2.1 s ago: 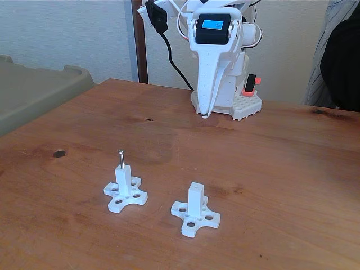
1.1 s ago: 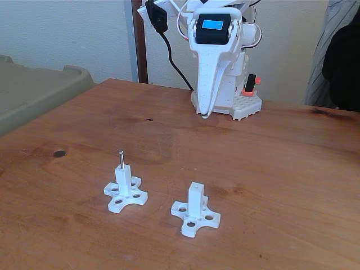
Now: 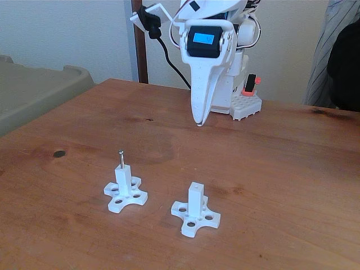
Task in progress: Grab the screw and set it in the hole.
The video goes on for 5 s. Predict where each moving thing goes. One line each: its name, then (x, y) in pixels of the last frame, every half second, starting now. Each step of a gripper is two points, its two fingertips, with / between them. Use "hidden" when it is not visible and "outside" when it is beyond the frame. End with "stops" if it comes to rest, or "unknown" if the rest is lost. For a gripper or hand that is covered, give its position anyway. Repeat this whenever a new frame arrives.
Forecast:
gripper: (199, 123)/(199, 123) (196, 90)/(196, 90) (176, 79)/(176, 79) (148, 93)/(148, 93) (137, 109)/(126, 111) (137, 132)/(124, 136) (128, 140)/(113, 145) (128, 143)/(113, 148) (125, 148)/(110, 154) (127, 153)/(113, 159) (124, 159)/(109, 165)

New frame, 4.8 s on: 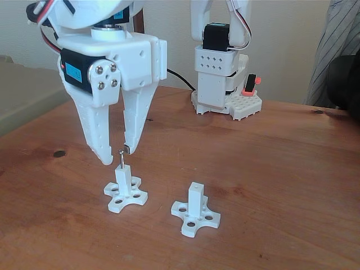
gripper: (125, 157)/(110, 163) (124, 159)/(109, 165) (124, 159)/(109, 165) (126, 163)/(112, 170) (126, 162)/(114, 168) (129, 163)/(118, 169) (125, 163)/(114, 168) (125, 162)/(117, 166) (121, 161)/(114, 164) (121, 160)/(116, 163) (124, 161)/(119, 163)

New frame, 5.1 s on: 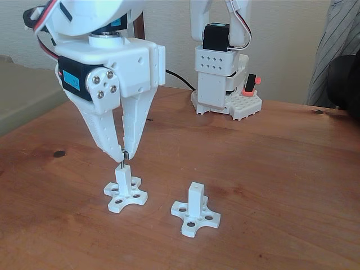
silver screw: (122, 159) (124, 151) (125, 143) (136, 140) (183, 155) (196, 165) (199, 171) (198, 173) (193, 176) (194, 174) (197, 178)
gripper: (124, 161)/(121, 162) (124, 161)/(122, 161) (107, 151)/(106, 151) (140, 133)/(138, 133) (194, 155)/(193, 155) (204, 162)/(203, 163) (204, 171)/(203, 172) (204, 172)/(204, 173) (198, 175)/(197, 176) (198, 175)/(198, 176) (203, 178)/(203, 179)

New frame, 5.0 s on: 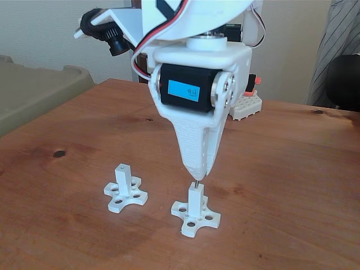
gripper: (203, 178)/(203, 179) (204, 174)/(204, 175) (205, 176)/(204, 177) (204, 181)/(203, 182) (202, 181)/(201, 182) (202, 181)/(200, 183) (199, 180)/(195, 184) (199, 178)/(192, 186) (188, 169)/(178, 179) (174, 137)/(174, 137) (178, 121)/(178, 121)

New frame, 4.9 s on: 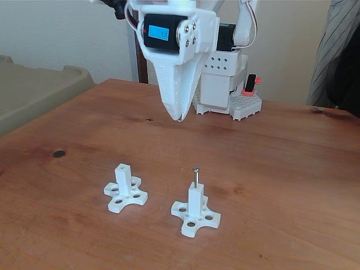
gripper: (176, 120)/(176, 120) (187, 120)/(187, 120) (191, 113)/(191, 113) (191, 113)/(191, 113) (194, 115)/(194, 115) (190, 115)/(190, 115) stops

